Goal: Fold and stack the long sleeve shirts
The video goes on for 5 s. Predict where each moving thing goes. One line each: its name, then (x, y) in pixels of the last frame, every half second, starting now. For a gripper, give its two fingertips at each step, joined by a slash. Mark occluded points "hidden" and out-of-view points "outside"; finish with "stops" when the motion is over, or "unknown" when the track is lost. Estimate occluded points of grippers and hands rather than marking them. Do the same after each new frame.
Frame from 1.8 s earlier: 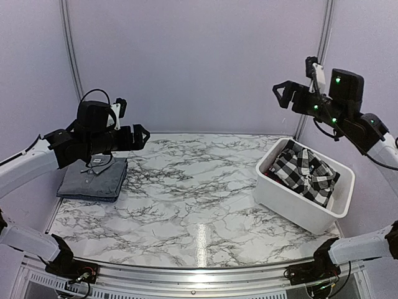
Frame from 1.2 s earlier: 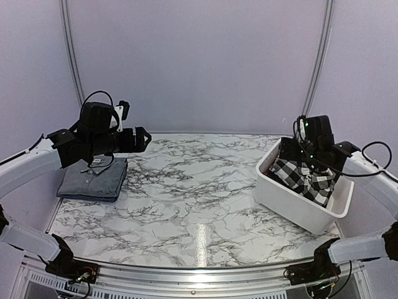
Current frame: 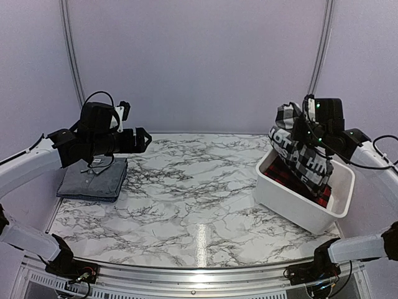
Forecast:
black and white checked shirt: (300, 151) (238, 127) (177, 177) (165, 192) (165, 192) (165, 192) (165, 192) (166, 192) (167, 192) stops
white plastic bin: (303, 186) (303, 186) (303, 186) (303, 186) (304, 185) (306, 181) (311, 176) (319, 174) stops
red and black plaid shirt: (298, 179) (298, 179) (298, 179) (298, 179) (300, 179) (304, 175) (310, 171) (317, 170) stops
robot's left gripper: (128, 140)/(151, 139) (127, 140)/(149, 138) (109, 146)/(131, 140) (127, 170)/(148, 166) (134, 182)/(155, 178) (144, 181)/(164, 176) (145, 180)/(165, 175) (148, 176)/(164, 172) (168, 164)/(168, 164) (163, 222)/(163, 222) (160, 201)/(161, 201)
robot's right gripper: (294, 127)/(294, 127) (231, 82)/(231, 82) (174, 176)/(187, 165) (202, 166)/(215, 163) (226, 187)/(237, 186) (238, 170)/(248, 170) (239, 154)/(250, 155) (258, 156)/(269, 158) (233, 150)/(246, 150) (185, 163)/(201, 158) (160, 187)/(177, 180)

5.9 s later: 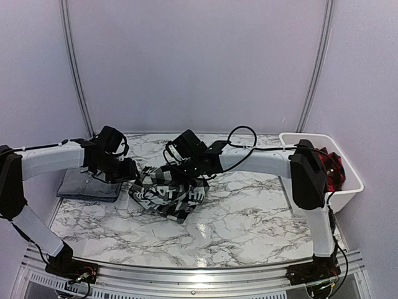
black and white checked shirt: (169, 192) (173, 191) (180, 190) (179, 131) (176, 161) (174, 184) (174, 184) (174, 184) (174, 184) (175, 183) (181, 182)
robot's left gripper: (128, 179)/(140, 177) (136, 178)/(149, 176) (148, 182)/(150, 182) (140, 116)/(140, 116) (149, 199)/(162, 201) (140, 176)/(155, 176) (136, 178)/(150, 178) (134, 182)/(150, 182) (134, 182)/(149, 181) (139, 184)/(144, 184) (137, 165)/(137, 165)
robot's right gripper: (176, 175)/(176, 175) (189, 172)/(189, 172) (198, 165)/(198, 165) (209, 100)/(209, 100) (229, 142)/(241, 143) (184, 148)/(199, 145) (176, 165)/(186, 161) (178, 157)/(188, 155) (182, 159)/(182, 159) (193, 145)/(193, 145) (247, 188)/(247, 188)

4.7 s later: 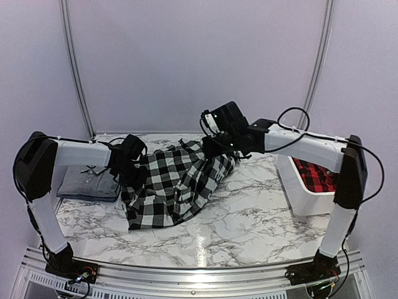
black and white checked shirt: (175, 183) (184, 181) (191, 183) (196, 194) (198, 197) (197, 197) (197, 197) (197, 197) (191, 200) (188, 202) (188, 202)
robot's left gripper: (141, 184)/(141, 184) (135, 145)/(135, 145) (149, 176)/(149, 176) (170, 225)/(170, 225) (161, 209)/(171, 211) (143, 211)/(153, 212) (152, 225)/(159, 227) (158, 227)/(159, 227) (136, 225)/(136, 225) (123, 234)/(126, 234) (134, 191)/(142, 191)
robot's right gripper: (207, 147)/(207, 147) (256, 199)/(256, 199) (260, 177)/(260, 177) (250, 149)/(250, 149) (242, 150)/(254, 147) (209, 192)/(221, 185) (217, 193)/(229, 188) (222, 193)/(234, 188) (231, 195)/(243, 191) (231, 192)/(244, 188) (208, 172)/(223, 166)

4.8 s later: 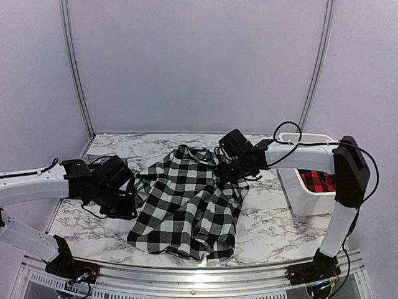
black and white checked shirt: (188, 202) (188, 202) (188, 202) (189, 201) (183, 193) (171, 183) (171, 184) (171, 184) (171, 184) (172, 184) (174, 186)
robot's left gripper: (128, 215)/(136, 216) (140, 175)/(147, 175) (127, 179)/(138, 177) (135, 179)/(142, 178) (132, 150)/(132, 150) (110, 133)/(118, 131) (129, 138)/(140, 137) (163, 183)/(175, 186) (172, 204)/(182, 207) (175, 210)/(175, 211) (208, 205)/(208, 205)
robot's right gripper: (220, 176)/(236, 172) (210, 180)/(221, 175) (227, 175)/(227, 175) (245, 154)/(245, 154) (262, 146)/(262, 146) (263, 134)/(268, 133) (225, 154)/(236, 150) (228, 164)/(238, 163) (241, 161)/(250, 161) stops

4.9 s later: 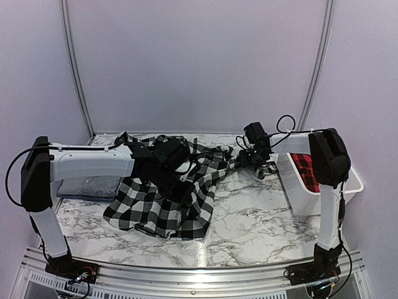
black and white checked shirt: (173, 184) (177, 189) (177, 189) (177, 189) (177, 189) (179, 188) (187, 193) (187, 201) stops
robot's left gripper: (191, 203)/(191, 203) (222, 235)/(230, 241) (189, 196)/(194, 197) (161, 204)/(166, 204) (160, 206)/(165, 207) (162, 207)/(166, 208) (172, 215)/(177, 216) (168, 231)/(174, 232) (168, 230)/(174, 231) (167, 230)/(173, 231) (171, 184)/(178, 184)
robot's right gripper: (242, 164)/(250, 163) (242, 160)/(252, 160) (218, 166)/(228, 163) (230, 161)/(237, 160) (211, 159)/(216, 158) (218, 148)/(226, 148) (234, 142)/(243, 145) (194, 152)/(202, 150) (189, 166)/(196, 164) (211, 141)/(221, 143) (205, 152)/(217, 152)

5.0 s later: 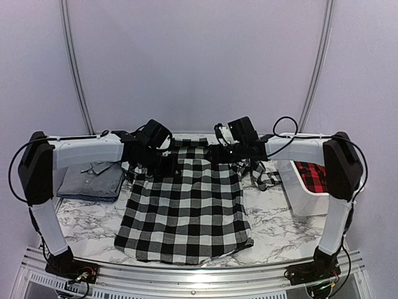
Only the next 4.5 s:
robot's left gripper: (174, 175)/(181, 175) (184, 152)/(191, 151) (176, 147)/(183, 143) (180, 145)/(187, 141) (181, 145)/(187, 141) (180, 138)/(192, 130) (178, 115)/(189, 106) (167, 129)/(179, 119) (163, 131)/(175, 120) (161, 129)/(173, 118)
robot's right gripper: (206, 157)/(218, 157) (220, 204)/(232, 201) (235, 238)/(249, 235) (251, 242)/(254, 242) (248, 260)/(249, 259) (242, 206)/(267, 206) (266, 168)/(283, 173) (262, 177)/(272, 179) (257, 182)/(263, 183) (241, 180)/(252, 181)

